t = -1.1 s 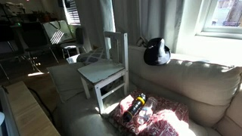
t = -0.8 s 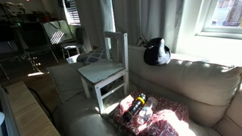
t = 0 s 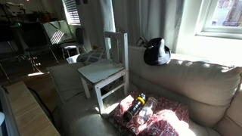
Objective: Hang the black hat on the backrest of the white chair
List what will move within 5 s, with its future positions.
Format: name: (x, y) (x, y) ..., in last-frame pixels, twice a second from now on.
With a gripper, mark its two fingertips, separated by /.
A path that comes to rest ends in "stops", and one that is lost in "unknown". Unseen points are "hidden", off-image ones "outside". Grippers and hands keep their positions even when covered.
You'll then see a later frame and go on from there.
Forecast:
gripper: (86, 4)/(79, 5) (124, 8)/(116, 9) (125, 6)/(116, 8) (125, 6)/(116, 8) (138, 23)/(128, 24) (148, 33)/(138, 33) (149, 33)/(139, 33) (151, 37)/(141, 36) (154, 42)/(144, 42) (155, 45)/(149, 45) (157, 42)/(156, 42)

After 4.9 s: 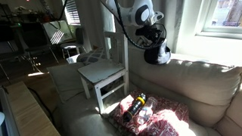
black hat: (157, 51) (160, 45) (159, 33) (148, 32) (142, 33) (138, 35) (133, 37) (126, 39) (121, 47) (120, 49) (120, 49)
gripper: (156, 44)/(154, 44) (164, 34)/(163, 34) (164, 21)/(163, 21) (152, 20)/(151, 20) (150, 20)/(149, 20) (144, 17)/(143, 17) (138, 24)/(137, 23) (130, 29)/(128, 28) (125, 32)/(121, 31) (129, 33)/(117, 29) (144, 9)/(128, 8)

